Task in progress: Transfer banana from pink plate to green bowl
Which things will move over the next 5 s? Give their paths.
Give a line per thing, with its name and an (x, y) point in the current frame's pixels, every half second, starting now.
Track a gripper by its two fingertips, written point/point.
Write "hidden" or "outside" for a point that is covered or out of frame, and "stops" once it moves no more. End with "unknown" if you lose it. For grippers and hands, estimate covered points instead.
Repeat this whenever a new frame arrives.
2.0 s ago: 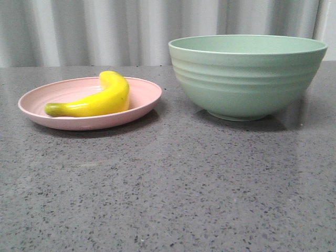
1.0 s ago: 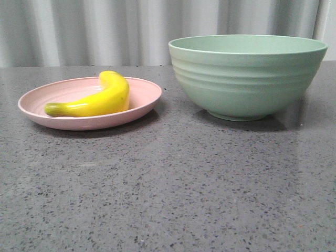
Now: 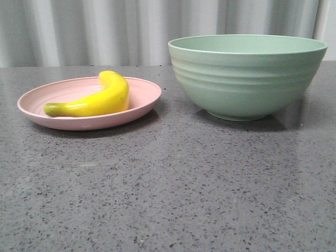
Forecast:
yellow banana: (96, 98) (96, 98) (96, 98) (96, 98) (96, 98) (96, 98) (96, 98) (96, 98) (96, 98) (92, 98) (106, 78)
black robot gripper: outside outside outside outside outside outside (50, 51)/(92, 51) (75, 79)/(116, 79) (87, 103)/(127, 108) (89, 106)/(118, 112) (109, 85)/(132, 92)

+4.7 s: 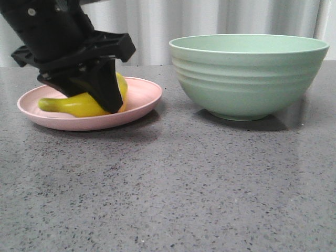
yellow banana: (91, 98) (113, 68) (134, 38) (155, 8) (191, 9) (223, 16) (237, 52) (241, 61) stops
black robot gripper: (90, 106)/(115, 113) (118, 75)/(140, 82) (146, 43)/(165, 51) (173, 12)/(190, 20) outside outside (233, 29)/(261, 36) outside outside outside outside

